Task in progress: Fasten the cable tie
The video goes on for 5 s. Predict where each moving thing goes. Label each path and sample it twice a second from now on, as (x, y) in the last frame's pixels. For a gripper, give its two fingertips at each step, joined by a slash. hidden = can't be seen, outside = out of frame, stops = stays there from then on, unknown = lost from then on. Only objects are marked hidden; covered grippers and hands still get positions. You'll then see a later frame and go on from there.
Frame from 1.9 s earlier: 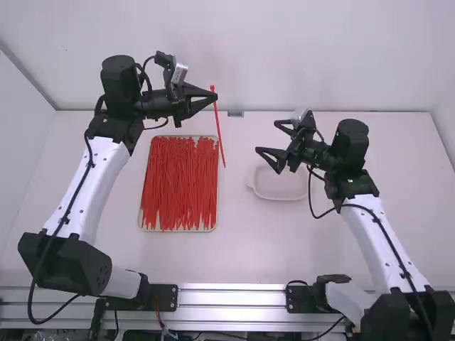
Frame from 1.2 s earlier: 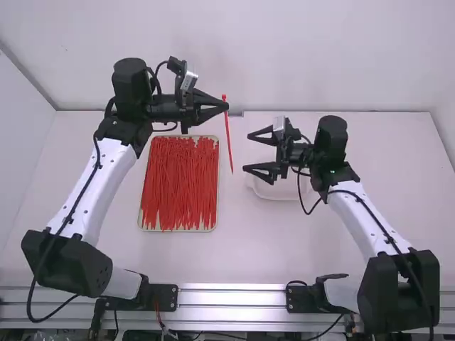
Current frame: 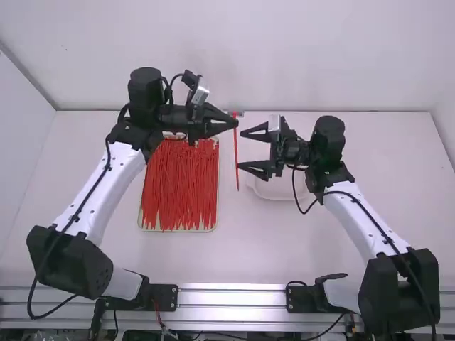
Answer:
red cable tie: (236, 151) (237, 151) (239, 150) (242, 149) (243, 148) (243, 146) (244, 144) (244, 141) (243, 140) (230, 132) (219, 126)
robot's left gripper: (237, 123)/(237, 123) (238, 125)/(238, 125) (238, 120)/(238, 120) (244, 123)/(244, 123) (244, 116)/(243, 129) (243, 111)/(241, 128) (242, 111)/(242, 119) (246, 111)/(245, 117) (246, 113)/(246, 113) (233, 100)/(233, 100) (213, 88)/(213, 88)
robot's right gripper: (238, 163)/(242, 134) (238, 161)/(242, 133) (238, 158)/(242, 135) (239, 151)/(241, 142) (240, 147)/(240, 147) (240, 146)/(240, 146) (241, 142)/(241, 142) (241, 139)/(241, 139) (240, 139)/(240, 139) (235, 153)/(245, 122) (231, 162)/(238, 126)

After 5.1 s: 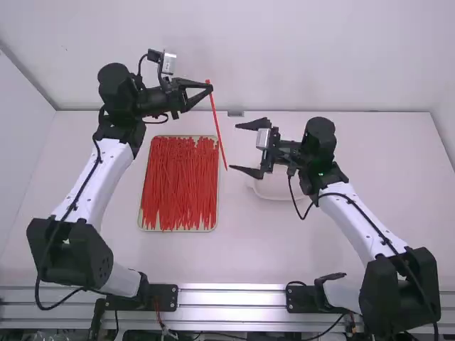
red cable tie: (217, 124) (220, 131) (221, 138) (225, 147) (229, 156) (233, 163) stops
robot's left gripper: (212, 87)/(212, 87) (212, 89)/(212, 89) (213, 94)/(213, 94) (221, 106)/(221, 106) (233, 119)/(233, 119) (233, 118)/(233, 118) (234, 118)/(234, 118) stops
robot's right gripper: (231, 164)/(237, 126) (237, 178)/(234, 145) (238, 176)/(232, 155) (237, 178)/(231, 158) (240, 181)/(236, 162) (242, 191)/(239, 175) (234, 195)/(233, 184) (234, 191)/(233, 182) (233, 187)/(233, 187) stops

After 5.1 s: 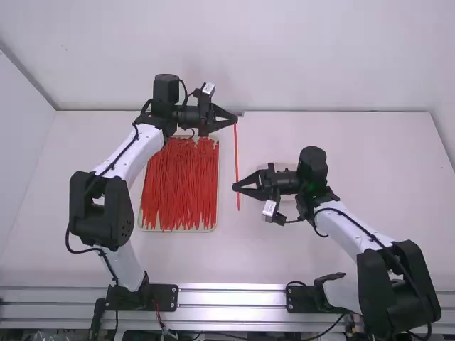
robot's right gripper: (233, 187)/(233, 187) (234, 188)/(233, 188) (234, 192)/(234, 189) (234, 194)/(234, 191) (235, 194)/(235, 194) (235, 195)/(234, 192) (237, 208)/(233, 178) (236, 206)/(233, 177) (234, 191)/(233, 181) (234, 186)/(234, 186) (234, 186)/(234, 186)

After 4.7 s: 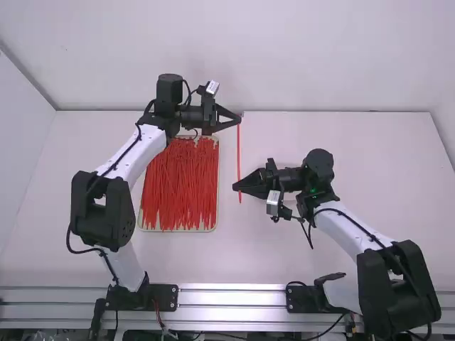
red cable tie: (239, 160) (239, 160) (238, 154) (239, 143) (239, 131) (236, 130) (230, 133) (227, 135) stops
robot's left gripper: (241, 120)/(241, 120) (241, 120)/(241, 120) (241, 120)/(241, 120) (241, 120)/(241, 120) (241, 111)/(241, 111) (240, 109)/(240, 109) (238, 114)/(238, 114) (227, 118)/(227, 118) (227, 118)/(227, 118) (228, 119)/(228, 119) (231, 120)/(231, 120)
robot's right gripper: (234, 186)/(234, 186) (234, 186)/(234, 186) (234, 184)/(234, 184) (231, 161)/(231, 161) (234, 139)/(234, 139) (234, 134)/(234, 134) (221, 139)/(221, 139) (223, 137)/(223, 137) (217, 140)/(217, 140) stops

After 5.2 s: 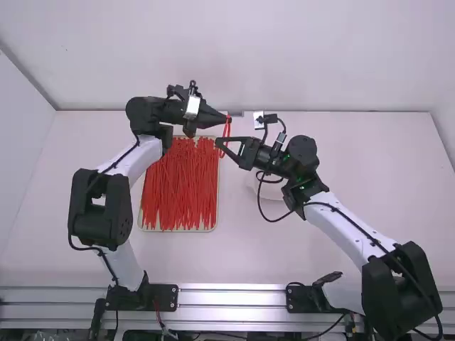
red cable tie: (225, 137) (225, 137) (225, 139) (226, 139) (227, 138) (229, 138) (231, 137) (233, 137) (234, 137) (232, 138) (224, 141)
robot's left gripper: (231, 120)/(231, 120) (231, 120)/(231, 120) (231, 125)/(231, 125) (230, 128)/(230, 128) (232, 128)/(232, 128) (233, 128)/(233, 128) (236, 127)/(236, 127) (238, 128)/(238, 128) (238, 127)/(238, 127) (238, 127)/(238, 127) (226, 132)/(226, 132)
robot's right gripper: (218, 139)/(218, 139) (218, 138)/(218, 138) (219, 137)/(219, 137) (220, 136)/(220, 136) (224, 133)/(224, 133) (225, 133)/(225, 133) (227, 130)/(227, 130) (232, 130)/(232, 130) (235, 129)/(235, 129) (235, 128)/(236, 127) (242, 119)/(244, 118)

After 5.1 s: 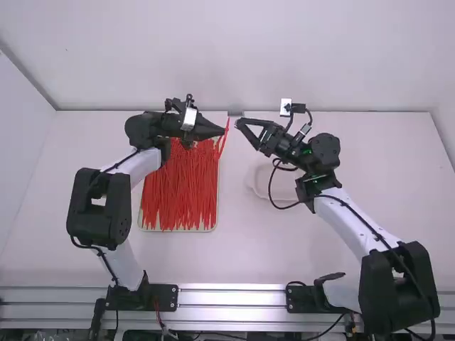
red cable tie: (222, 141) (225, 143) (229, 146) (230, 147) (230, 148) (230, 148) (230, 148) (230, 148) (230, 148) (232, 147) (236, 145)
robot's left gripper: (227, 132)/(227, 132) (230, 134)/(230, 134) (234, 136)/(234, 136) (236, 137)/(236, 137) (236, 138)/(236, 138) (236, 139)/(236, 139) (236, 139)/(236, 139) (236, 139)/(236, 139) (236, 139)/(236, 139) (238, 139)/(238, 139) (237, 145)/(237, 145)
robot's right gripper: (239, 120)/(242, 119) (235, 122)/(238, 120) (235, 122)/(238, 120) (236, 122)/(237, 122) (236, 123)/(236, 123) (235, 124)/(235, 124) (235, 124)/(235, 124) (235, 124)/(235, 124) (240, 123)/(240, 123) (250, 119)/(250, 119) (255, 111)/(255, 111)

